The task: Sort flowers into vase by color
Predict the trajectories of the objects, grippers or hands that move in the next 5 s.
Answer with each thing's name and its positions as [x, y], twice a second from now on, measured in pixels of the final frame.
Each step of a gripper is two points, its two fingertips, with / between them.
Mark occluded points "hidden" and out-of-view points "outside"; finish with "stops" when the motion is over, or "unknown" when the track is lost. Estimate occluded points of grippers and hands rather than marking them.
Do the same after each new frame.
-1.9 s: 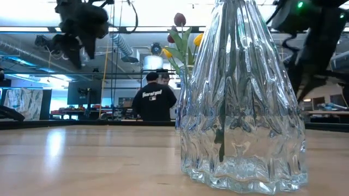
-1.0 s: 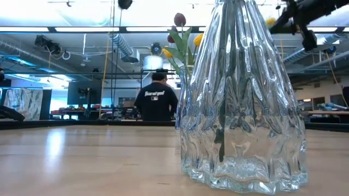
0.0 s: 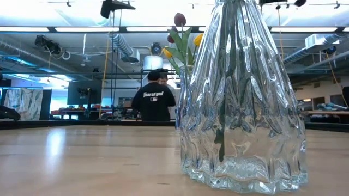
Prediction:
yellow tulip: hidden hidden hidden hidden hidden [208, 36] [209, 34] [215, 26] [217, 34] hidden hidden
robot's left gripper: [136, 9]/outside [134, 10]/outside [134, 10]/outside [134, 11]/outside [134, 11]/outside [134, 11]/outside [134, 11]/outside [134, 11]/outside [135, 11]/outside [138, 13]/outside [143, 20]/[150, 4]
robot's right gripper: [259, 3]/[259, 3] [233, 19]/[233, 19] [221, 29]/[221, 29] [213, 36]/[213, 37] [199, 32]/[199, 32] [193, 33]/[193, 33] [192, 34]/[191, 34] [201, 22]/[200, 22] [205, 31]/[205, 32] [211, 31]/[211, 32] [207, 35]/[207, 35]

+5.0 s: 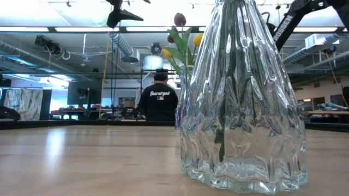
yellow tulip: hidden [216, 49] [206, 61] [202, 70] [201, 74] stops
robot's left gripper: [143, 20]/[150, 4] [144, 18]/[151, 1] [144, 18]/[151, 1] [145, 17]/outside [146, 15]/outside [146, 15]/outside [144, 19]/[150, 2] [114, 47]/[127, 35] [88, 57]/[102, 51] [91, 56]/[96, 53] [92, 56]/[96, 50]
robot's right gripper: [207, 35]/[207, 35] [201, 41]/[201, 41] [194, 52]/[194, 52] [194, 53]/[192, 56] [198, 51]/[194, 59] [206, 53]/[201, 64] [209, 61]/[207, 73] [209, 63]/[209, 76] [228, 80]/[237, 90] [232, 85]/[243, 93] [250, 97]/[255, 99]

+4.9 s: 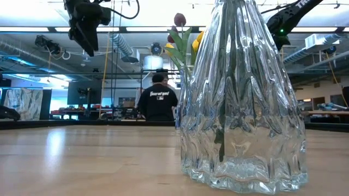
robot's left gripper: [92, 56]/[96, 51] [94, 55]/[101, 48] [100, 53]/[108, 44] [101, 53]/[107, 44] [105, 49]/[111, 39] [106, 46]/[111, 34] [105, 44]/[110, 32] [105, 43]/[109, 31] [105, 43]/[109, 31] [105, 44]/[110, 32] [114, 41]/[119, 33]
robot's right gripper: [242, 92]/[248, 96] [274, 111]/[278, 113] [243, 105]/[242, 104] [260, 111]/[256, 111] [257, 113]/[253, 114] [255, 123]/[254, 125] [256, 127]/[256, 127] [262, 125]/[262, 125] [259, 100]/[259, 100] [250, 68]/[250, 68] [239, 28]/[239, 28]

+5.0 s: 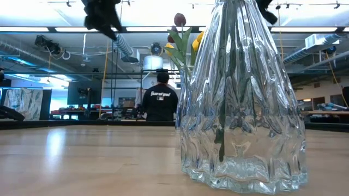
robot's left gripper: [114, 41]/[119, 33] [145, 0]/outside outside outside outside outside outside outside outside stops
robot's right gripper: [239, 28]/[239, 28] outside outside outside outside outside outside outside outside outside outside

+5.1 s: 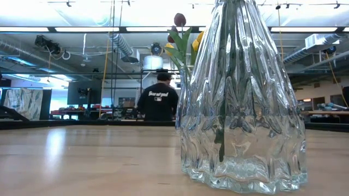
dark red tulip: hidden hidden hidden hidden [200, 2] [152, 3] hidden hidden [177, 32] [178, 37] [183, 43]
robot's left gripper: outside outside outside outside outside outside outside outside [175, 6]/[175, 6] [175, 17]/[175, 17] [187, 21]/[187, 21]

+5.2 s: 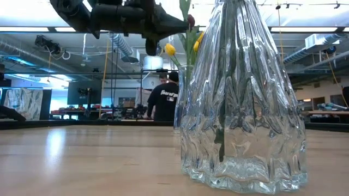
dark red tulip: [186, 46] [189, 49] [192, 51] [196, 53] stops
robot's left gripper: [188, 25]/[188, 25] [187, 42]/[187, 40] [186, 40]/[189, 27] [141, 24]/[143, 10] [114, 24]/[114, 12] [96, 13]/outside [85, 41]/[81, 29] [97, 62]/[91, 54] [98, 73]/[91, 70] [98, 94]/[91, 93] [99, 93]/[92, 92]
robot's right gripper: outside outside outside outside outside/[232, 0] outside outside/[258, 4] [264, 24]/[260, 37] [272, 40]/[265, 51] [272, 59]/[266, 67] [271, 59]/[266, 67]

